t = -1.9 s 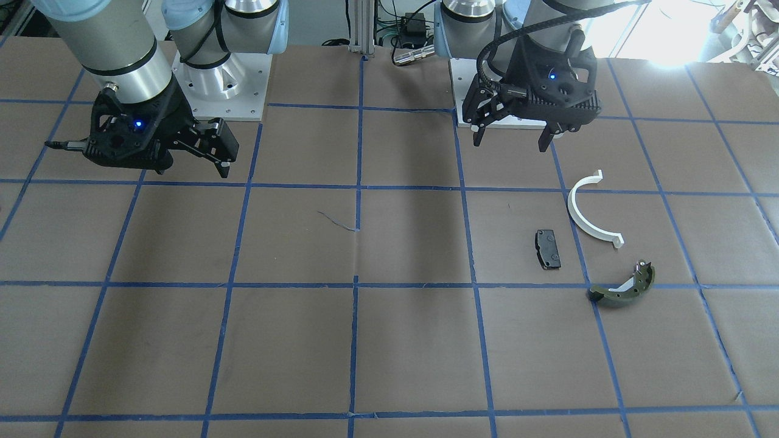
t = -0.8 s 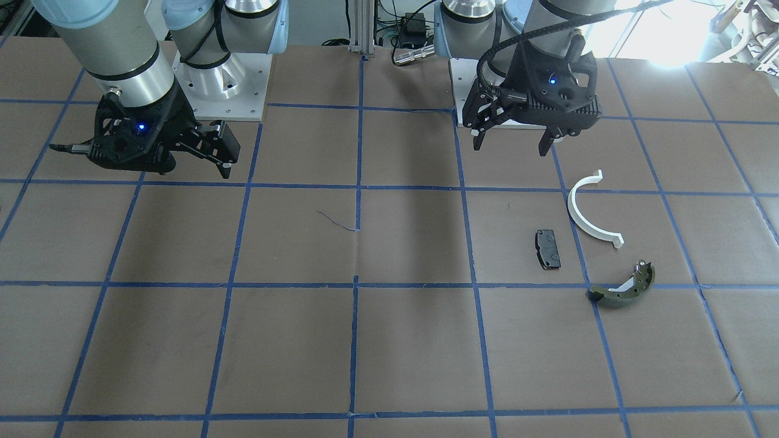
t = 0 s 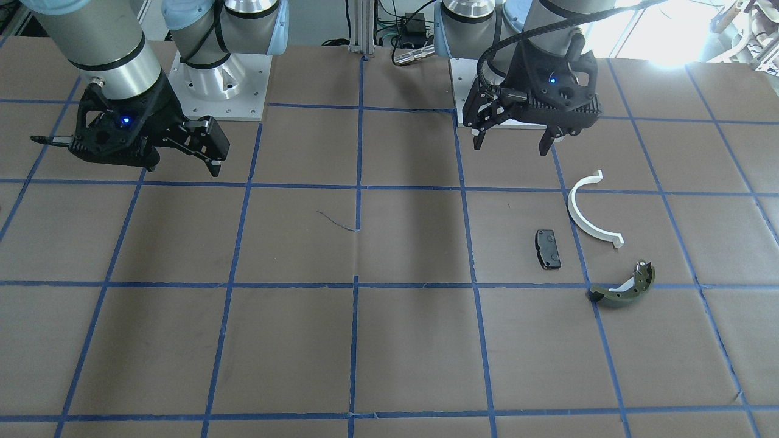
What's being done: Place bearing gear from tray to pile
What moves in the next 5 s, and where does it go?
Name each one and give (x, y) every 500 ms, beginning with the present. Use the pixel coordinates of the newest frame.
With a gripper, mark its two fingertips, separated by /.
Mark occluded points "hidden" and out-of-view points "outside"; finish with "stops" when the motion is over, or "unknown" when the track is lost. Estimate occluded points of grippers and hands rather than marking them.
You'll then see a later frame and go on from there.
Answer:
robot's right gripper: (212, 173)/(153, 169) (206, 174)/(147, 168) (147, 189)/(90, 177) (59, 191)/(2, 178) (2, 203)/outside outside outside outside outside outside outside

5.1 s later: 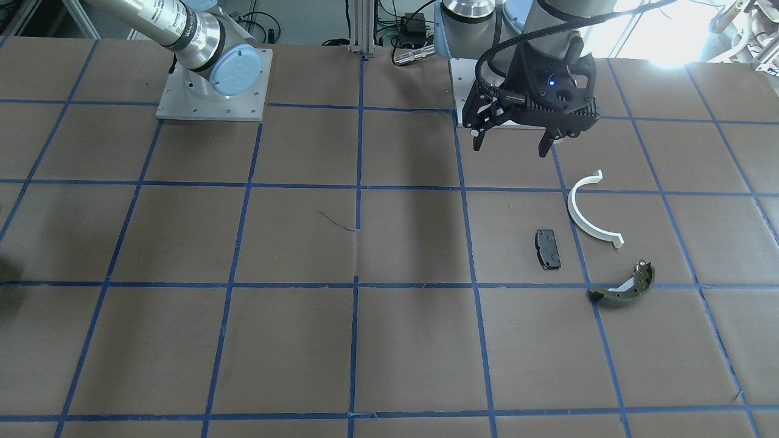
robot's right gripper: outside outside outside outside outside outside (1, 284)/outside (172, 276)/(159, 276) (317, 244)/(305, 243) (377, 243)/(366, 242) (387, 244)/(359, 241)

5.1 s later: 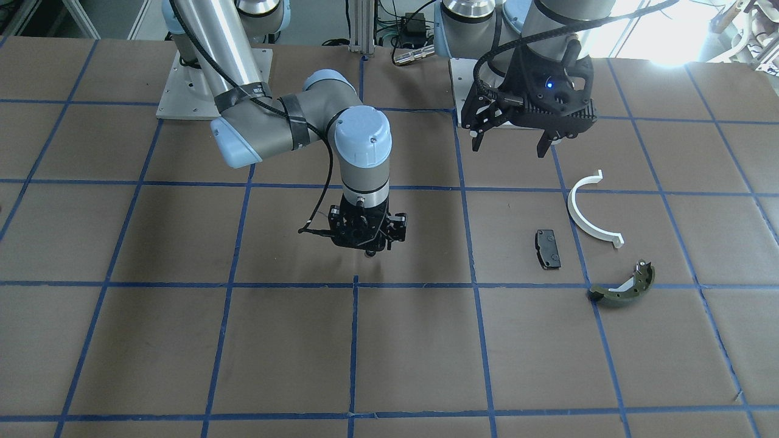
robot's left gripper: (537, 154)/(477, 149) (516, 188)/(463, 185) (454, 227)/(407, 227) (404, 249)/(361, 250) (395, 255)/(354, 255) (393, 256)/(356, 257) (383, 258)/(362, 258) (379, 258)/(366, 258) (392, 261)/(381, 261) (452, 259)/(440, 258) (540, 251)/(528, 251)
robot's right gripper: (385, 247)/(352, 243) (304, 263)/(255, 261) (161, 265)/(109, 259) (12, 257)/outside outside outside outside outside outside outside outside

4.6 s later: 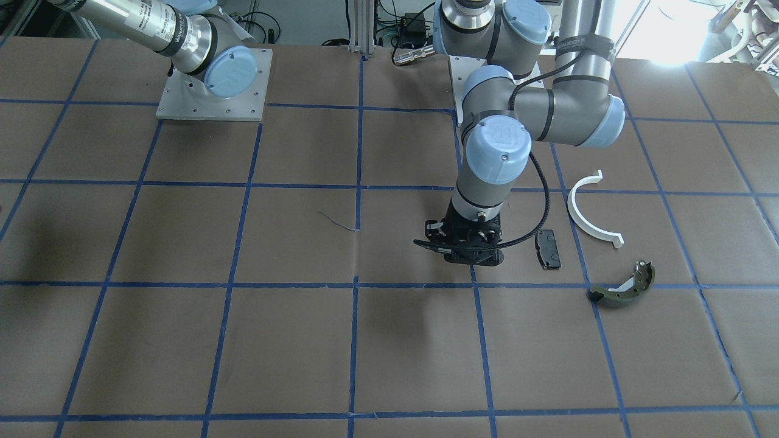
robot's left gripper: (460, 257)/(448, 257) (549, 251)/(537, 250) (595, 261)/(584, 260) (587, 266)/(577, 265) (589, 266)/(574, 264) (605, 264)/(563, 259) (606, 238)/(559, 233) (598, 170)/(546, 166) (566, 148)/(514, 147) (539, 150)/(487, 150) (503, 157)/(452, 157)
robot's right gripper: outside outside outside outside outside (84, 266)/(71, 264) (237, 247)/(226, 243) (351, 225)/(342, 220) (387, 228)/(378, 224) (385, 250)/(354, 242) (317, 273)/(269, 272)

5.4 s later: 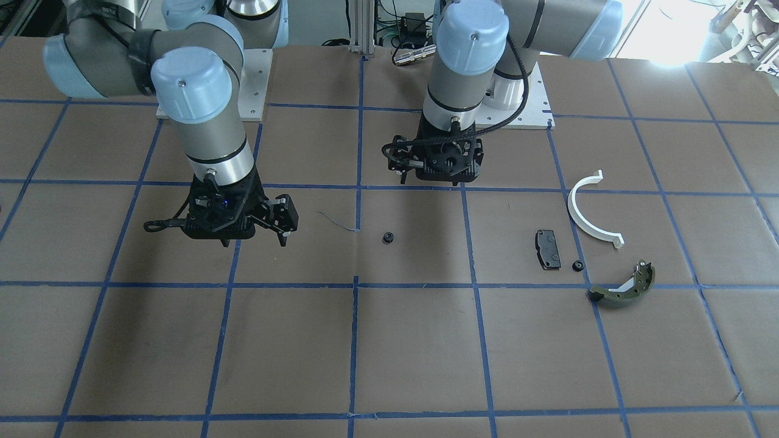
robot's left gripper: (453, 183)/(405, 182) (427, 202)/(383, 199) (419, 223)/(377, 221) (410, 234)/(370, 233) (399, 241)/(369, 239) (389, 243)/(378, 242) (425, 239)/(415, 238) (505, 237)/(494, 236) (562, 233)/(551, 232) (579, 234)/(569, 234) (579, 236)/(563, 235)
robot's right gripper: (282, 247)/(230, 247) (255, 205)/(195, 208) (253, 197)/(189, 203) (227, 168)/(157, 173) (216, 161)/(147, 167) (216, 168)/(148, 173) (215, 172)/(147, 177) (215, 171)/(149, 174) (218, 171)/(154, 175) stops

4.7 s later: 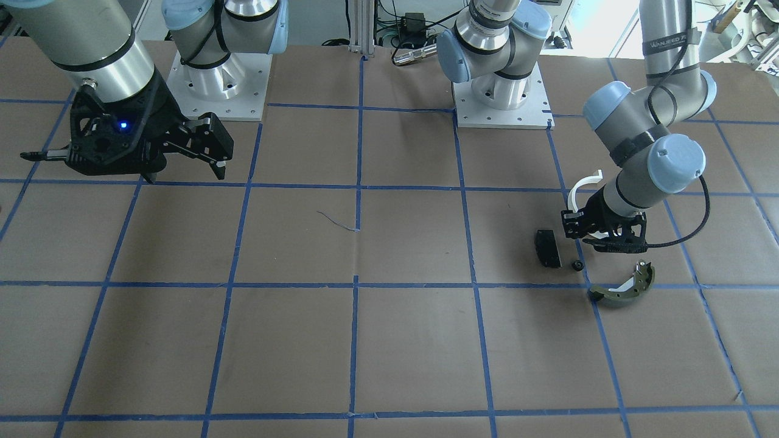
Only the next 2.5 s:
robot's left gripper: (577, 235)/(567, 235) (588, 235)/(559, 234) (609, 230)/(565, 228) (608, 198)/(553, 196) (555, 157)/(496, 158) (547, 155)/(489, 157)

